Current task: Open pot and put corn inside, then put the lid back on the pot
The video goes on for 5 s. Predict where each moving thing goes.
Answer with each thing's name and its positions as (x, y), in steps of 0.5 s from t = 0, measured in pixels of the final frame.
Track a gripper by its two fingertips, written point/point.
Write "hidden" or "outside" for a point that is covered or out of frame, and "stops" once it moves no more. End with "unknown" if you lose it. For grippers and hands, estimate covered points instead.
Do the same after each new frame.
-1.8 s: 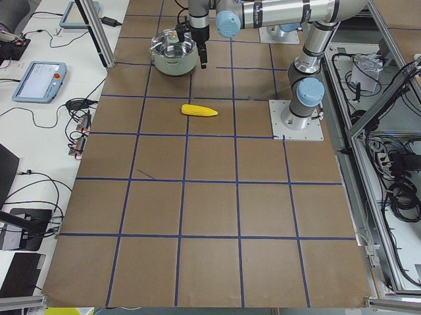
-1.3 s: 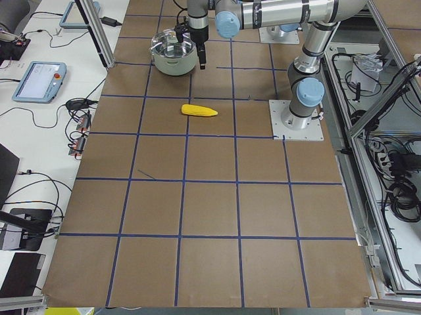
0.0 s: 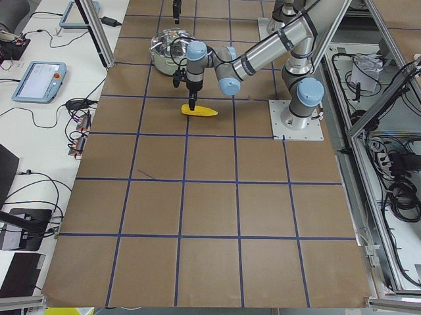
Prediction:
yellow corn cob: (199, 111) (199, 111) (199, 111) (197, 106) (195, 102) (191, 83) (184, 53) (173, 38) (166, 37) (169, 39) (173, 40)
glass pot lid: (173, 43) (173, 43) (173, 42) (171, 35) (168, 28) (167, 19) (166, 9) hidden hidden hidden hidden
left gripper: (177, 24)/(177, 20) (175, 33)/(175, 29) (173, 42)/(173, 37) (170, 33)/(170, 29) (167, 25)/(167, 22) (165, 15)/(165, 12) (164, 5)/(164, 2) outside outside outside outside
right gripper: (191, 110)/(192, 105) (193, 113)/(194, 107) (195, 115)/(195, 109) (192, 110)/(193, 104) (190, 105)/(191, 100) (186, 86)/(186, 81) (180, 56)/(180, 51) (170, 41)/(170, 36) (163, 40)/(163, 36) (166, 41)/(166, 37) (170, 43)/(170, 38)

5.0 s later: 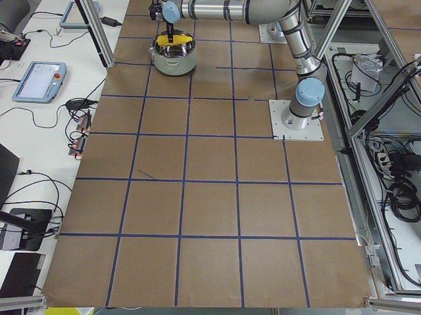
yellow corn cob: (174, 40) (173, 46) (173, 50) stops
glass pot lid: hidden hidden hidden hidden (169, 30) (170, 32) (172, 37) (174, 41) stops
left gripper: outside outside outside outside (169, 26)/(169, 23) (170, 28)/(170, 26) (172, 33)/(172, 30) (174, 37)/(174, 35) stops
right gripper: (170, 43)/(170, 38) (167, 45)/(168, 40) (167, 50)/(168, 45) (174, 59)/(174, 54) (180, 69)/(180, 64) (187, 70)/(187, 65) (195, 64)/(195, 59) (201, 58)/(201, 54) (201, 53)/(201, 49) (202, 51)/(202, 47) (202, 49)/(202, 44)

